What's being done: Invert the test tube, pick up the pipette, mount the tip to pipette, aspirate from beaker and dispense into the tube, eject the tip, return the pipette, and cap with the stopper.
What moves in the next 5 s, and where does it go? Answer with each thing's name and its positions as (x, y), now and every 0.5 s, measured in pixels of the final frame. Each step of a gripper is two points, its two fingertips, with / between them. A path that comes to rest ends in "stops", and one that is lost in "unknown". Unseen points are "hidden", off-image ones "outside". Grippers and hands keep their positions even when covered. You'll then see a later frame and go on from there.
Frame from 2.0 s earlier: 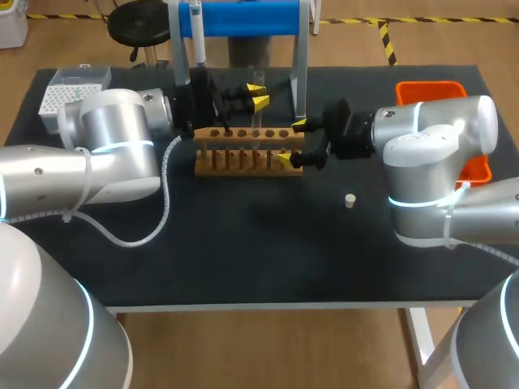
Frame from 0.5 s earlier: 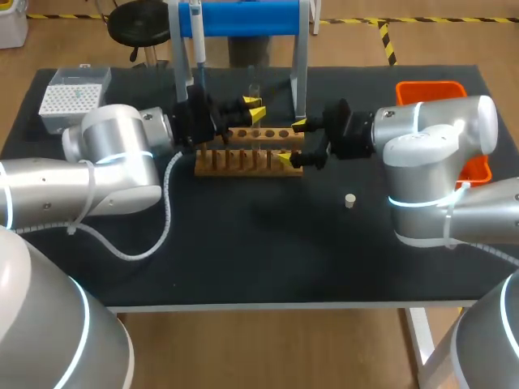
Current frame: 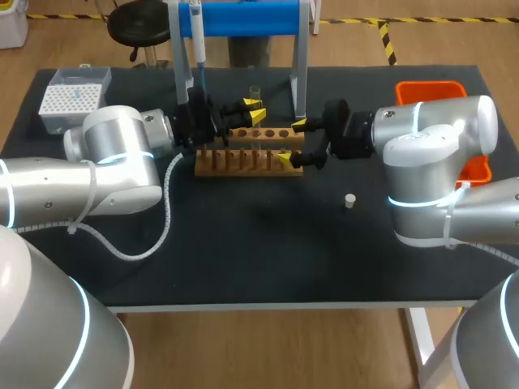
robot's left gripper: (263, 104)/(265, 110) (262, 105)/(266, 113) (253, 92)/(265, 118) (215, 94)/(230, 120) (153, 110)/(175, 134) (115, 119)/(142, 142) (112, 121)/(140, 143) (70, 110)/(102, 131) (39, 92)/(72, 110) (29, 86)/(62, 98) (30, 82)/(64, 93)

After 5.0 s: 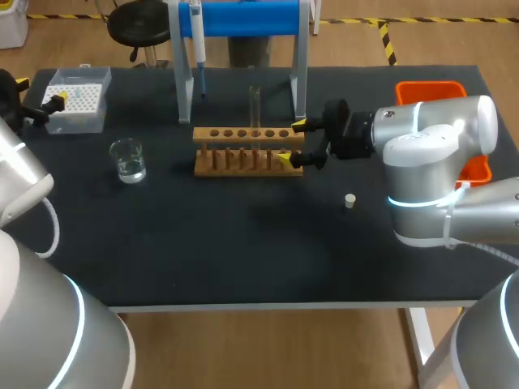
robot's left gripper: (30, 82)/(64, 93) (30, 83)/(65, 93) (30, 83)/(65, 93) (31, 83)/(66, 93) (41, 84)/(75, 91) (46, 87)/(79, 91) (53, 90)/(86, 93) (59, 90)/(87, 93) (69, 89)/(82, 90) stops

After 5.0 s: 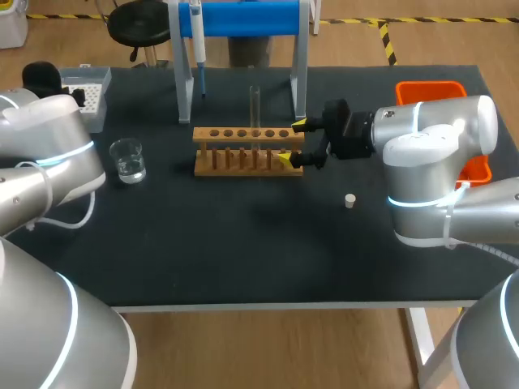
robot's left gripper: (69, 90)/(82, 91) (70, 89)/(83, 91) (71, 90)/(83, 92) (72, 90)/(82, 92) (76, 91)/(79, 91) (76, 89)/(78, 90) (74, 85)/(77, 85) (72, 81)/(75, 81) (70, 75)/(73, 76) (69, 70)/(72, 71) (68, 66)/(71, 66)

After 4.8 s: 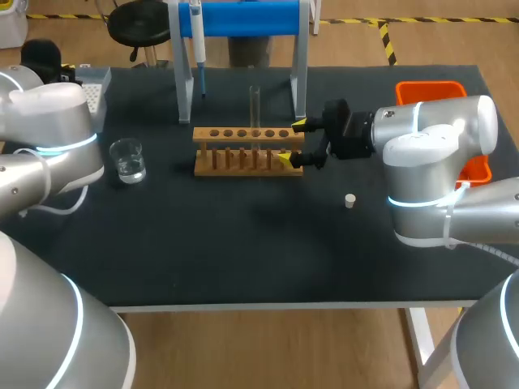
translucent blue pipette tip: hidden hidden (82, 76) (93, 80) (112, 87) (143, 100) (187, 110) (212, 116) (225, 118) (234, 119) (234, 119)
robot's left gripper: (69, 68)/(72, 68) (71, 64)/(74, 65) (88, 61)/(91, 63) (74, 67)/(76, 68) (108, 70)/(109, 73) (142, 85)/(143, 87) (190, 102)/(191, 104) (229, 108)/(230, 110) (239, 110)/(240, 112) stops

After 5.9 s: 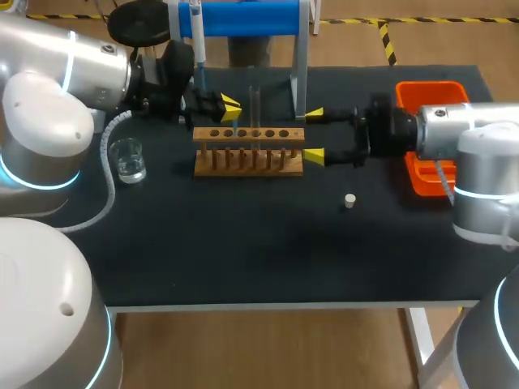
robot's left gripper: (239, 108)/(240, 111) (239, 108)/(240, 111) (239, 108)/(240, 111) (239, 108)/(240, 111) (239, 108)/(240, 111) (239, 108)/(240, 111) (239, 108)/(240, 111) (239, 108)/(240, 111) (240, 109)/(241, 111) (237, 104)/(241, 115) (234, 95)/(245, 125)
robot's right gripper: (301, 152)/(302, 121) (279, 151)/(276, 119) (260, 148)/(256, 117) (245, 146)/(240, 115) (231, 144)/(226, 114) (224, 143)/(219, 113) (220, 140)/(216, 114) (221, 134)/(218, 119) (222, 127)/(221, 126) (223, 129)/(223, 127) (255, 131)/(255, 129)

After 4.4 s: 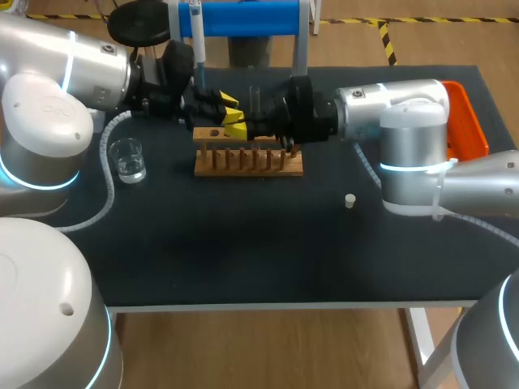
translucent blue pipette tip: hidden hidden (307, 131) (348, 140) (374, 147) (377, 149) (381, 152) stops
robot's left gripper: (238, 106)/(240, 113) (235, 96)/(244, 124) (234, 95)/(245, 125) (234, 95)/(245, 125) (234, 95)/(245, 125) (234, 95)/(245, 125) (234, 95)/(245, 125) (234, 95)/(245, 125) (221, 85)/(234, 114) (196, 72)/(216, 99) (184, 56)/(209, 80)
robot's right gripper: (222, 128)/(222, 126) (246, 131)/(246, 129) (295, 134)/(295, 132) (342, 143)/(341, 141) (364, 154)/(363, 152) (367, 158)/(367, 156) stops

